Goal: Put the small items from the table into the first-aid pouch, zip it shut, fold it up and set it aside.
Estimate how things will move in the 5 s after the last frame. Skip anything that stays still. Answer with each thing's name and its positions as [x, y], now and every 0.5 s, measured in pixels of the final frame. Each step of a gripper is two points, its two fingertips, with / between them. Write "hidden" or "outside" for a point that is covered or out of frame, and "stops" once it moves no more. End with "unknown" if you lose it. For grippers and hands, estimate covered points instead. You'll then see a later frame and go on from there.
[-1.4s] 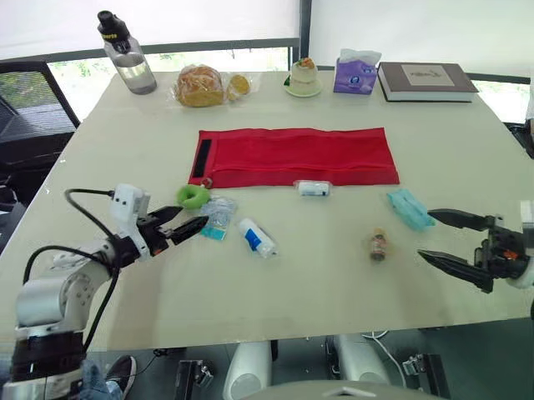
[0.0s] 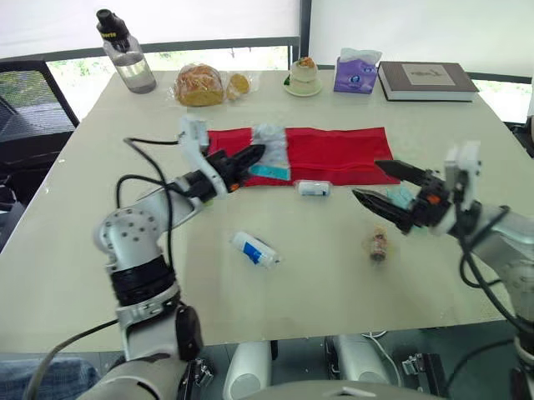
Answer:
red first-aid pouch: [293, 157] [293, 157] [293, 157] [293, 157] [293, 157] [292, 157] [291, 157] [291, 157] [297, 157] [326, 161] [350, 164]
clear packet with teal strip: [270, 152] [310, 141] [315, 143] [311, 142] [326, 135] [349, 150] [360, 158] [361, 159] [359, 162] [343, 173] [325, 184]
small white bandage roll: [313, 188] [313, 188] [313, 188] [313, 188] [313, 188] [311, 188] [310, 188] [310, 188] [310, 191] [314, 206] [316, 216]
left gripper: [264, 146]/[265, 148] [305, 137]/[306, 139] [311, 138]/[312, 141] [307, 138]/[309, 140] [294, 134]/[304, 137] [233, 151]/[249, 161] [199, 157]/[219, 175] [200, 149]/[214, 164] [207, 143]/[217, 156] [238, 147]/[249, 157] [264, 149]/[275, 158]
right gripper: [352, 190]/[374, 161] [313, 160]/[341, 152] [315, 152]/[319, 151] [313, 152]/[316, 150] [327, 145]/[330, 143] [349, 160]/[352, 158] [360, 167]/[363, 165] [361, 169]/[364, 167] [358, 172]/[361, 170] [342, 182]/[345, 180] [325, 192]/[327, 190]

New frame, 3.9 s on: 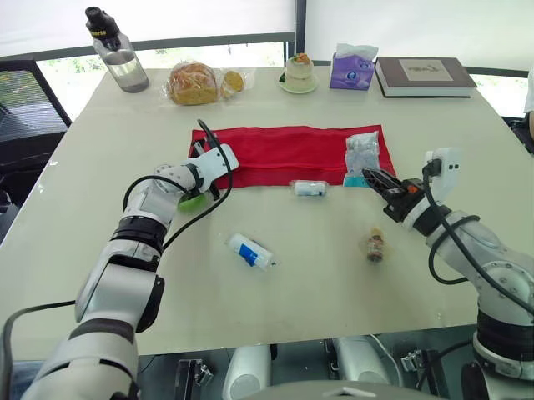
red first-aid pouch: [291, 157] [320, 160] [350, 164] [351, 164] [351, 162] [348, 162] [346, 164] [341, 159] stops
clear packet with teal strip: [362, 160] [346, 171] [330, 182] [305, 194] [297, 193] [290, 184] [286, 175] [284, 171] [285, 173] stops
small white bandage roll: [310, 188] [313, 203] [317, 217] [311, 212] [310, 211] [305, 207] [300, 203] [303, 201] [304, 205] stops
left gripper: [200, 143]/[210, 156] [232, 146]/[242, 157] [264, 149]/[275, 158] [264, 148]/[275, 158] [264, 146]/[274, 152] [272, 151]/[279, 157] [275, 160]/[282, 166] [281, 166]/[286, 171] [289, 171]/[293, 174] stops
right gripper: [361, 170]/[365, 168] [345, 180]/[348, 178] [330, 190]/[332, 188] [306, 199]/[309, 197] [298, 197]/[300, 194] [292, 189]/[294, 186] [288, 181]/[291, 178] [285, 174]/[287, 172] [292, 177]/[296, 173] [302, 182]/[305, 178] [299, 177]/[301, 175]

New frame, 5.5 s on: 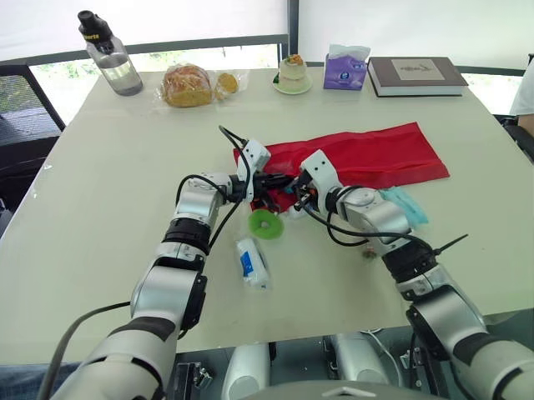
red first-aid pouch: [340, 162] [331, 158] [331, 154] [331, 156] [323, 164] [300, 170] [283, 172] [284, 172] [285, 172] [283, 170] [264, 171]
clear packet with teal strip: [284, 174] [275, 170] [276, 163] [277, 167] [264, 172] [236, 175] [217, 177] hidden hidden hidden hidden
small white bandage roll: [303, 209] [296, 205] [292, 202] [294, 204] [297, 206] [299, 206] [301, 207] [304, 206] [307, 206] [307, 206] [302, 207]
left gripper: [292, 176]/[295, 178] [285, 173]/[288, 176] [287, 168]/[289, 170] [287, 174]/[290, 176] [272, 178]/[274, 181] [242, 181]/[245, 184] [230, 182]/[234, 188] [247, 176]/[254, 188] [264, 169]/[274, 189] [270, 172]/[273, 175] [250, 177]/[253, 180]
right gripper: [289, 186]/[291, 183] [276, 183]/[279, 181] [279, 176]/[281, 173] [286, 176]/[288, 174] [312, 171]/[315, 169] [348, 184]/[358, 171] [370, 201]/[389, 176] [372, 200]/[395, 172] [373, 199]/[401, 168] [375, 199]/[406, 168] [322, 242]/[341, 202]

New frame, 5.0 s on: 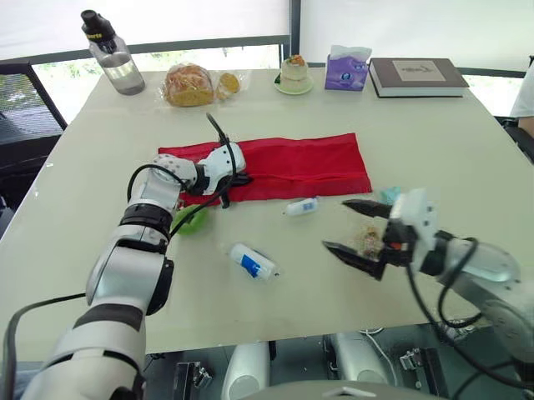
large bandage roll with blue label: [253, 262] [253, 262] [253, 261] [248, 261] [270, 248] [340, 213] [404, 224] [410, 234] [406, 231] stops
left gripper: [250, 177]/[253, 180] [250, 186]/[252, 188] [249, 189]/[252, 192] [249, 189]/[252, 191] [249, 188]/[251, 190] [249, 186]/[251, 188] [251, 184]/[254, 187] [253, 184]/[255, 187] [254, 183]/[257, 186] [258, 183]/[261, 186] [261, 182]/[263, 184]
right gripper: [322, 242]/[341, 202] [279, 271]/[294, 232] [260, 281]/[274, 243] [262, 271]/[270, 250] [293, 252]/[295, 248] [360, 226]/[364, 223] [416, 243]/[423, 239] [407, 261]/[431, 251] [409, 251]/[434, 239] [415, 252]/[442, 230] [404, 246]/[423, 230]

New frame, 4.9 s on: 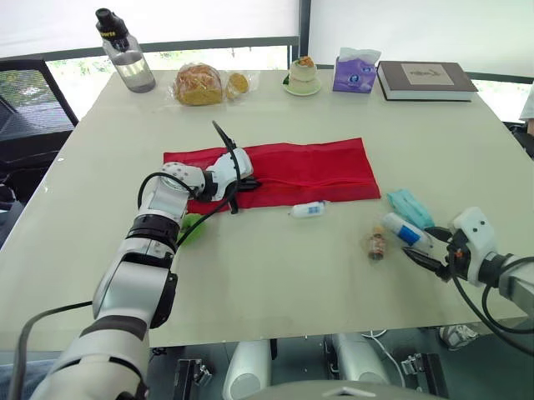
red first-aid pouch: [272, 175] [277, 173] [297, 172] [317, 171] [320, 173] stops
large bandage roll with blue label: [406, 231] [406, 232] [371, 214] [336, 197] [331, 189] [326, 181] [324, 179] [323, 178] [321, 177] [314, 167] [311, 166]
left gripper: [259, 182]/[262, 185] [265, 180]/[268, 182] [292, 180]/[294, 183] [318, 181]/[320, 183] stops
right gripper: [401, 248]/[424, 229] [412, 240]/[420, 233] [378, 221]/[384, 215] [343, 202]/[348, 198] [335, 196]/[339, 191] [326, 189]/[330, 184] [332, 197]/[337, 192] [344, 202]/[348, 198] [335, 195]/[337, 193] [320, 182]/[323, 180] [318, 184]/[320, 182]

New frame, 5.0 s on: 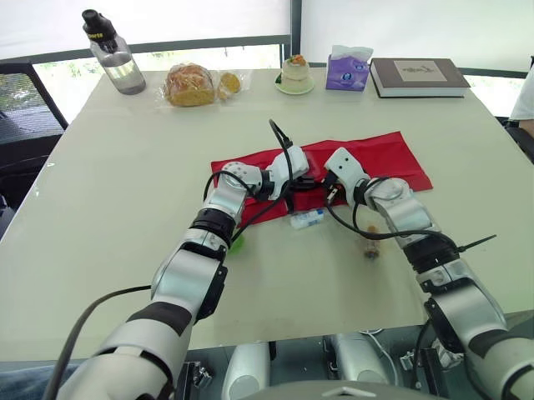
red first-aid pouch: [321, 175] [322, 173] [311, 171] [304, 170] [303, 170] [306, 169] [309, 169] [311, 170] [312, 170] [314, 171] [317, 172]
large bandage roll with blue label: [311, 166] [311, 164] [301, 162] [294, 160] [294, 160] [298, 160] [302, 160] [305, 161] [305, 161] [306, 163] [310, 164]
small white bandage roll: [308, 218] [308, 218] [308, 218] [308, 218] [308, 218] [308, 218] [308, 218] [306, 219] [320, 207] [346, 186] [344, 180]
left gripper: [318, 182]/[320, 185] [320, 176]/[322, 178] [304, 173]/[307, 175] [294, 172]/[297, 174] [295, 173]/[297, 175] [299, 174]/[302, 176] [304, 174]/[306, 177] [306, 174]/[308, 177] [307, 174]/[309, 176] [310, 173]/[313, 175] [315, 174]/[317, 177]
right gripper: [318, 184]/[320, 182] [332, 181]/[335, 178] [402, 199]/[414, 175] [445, 209]/[462, 173] outside outside [339, 232]/[341, 194] [321, 229]/[320, 205] [334, 211]/[335, 204] [357, 193]/[359, 188] [350, 186]/[353, 182]

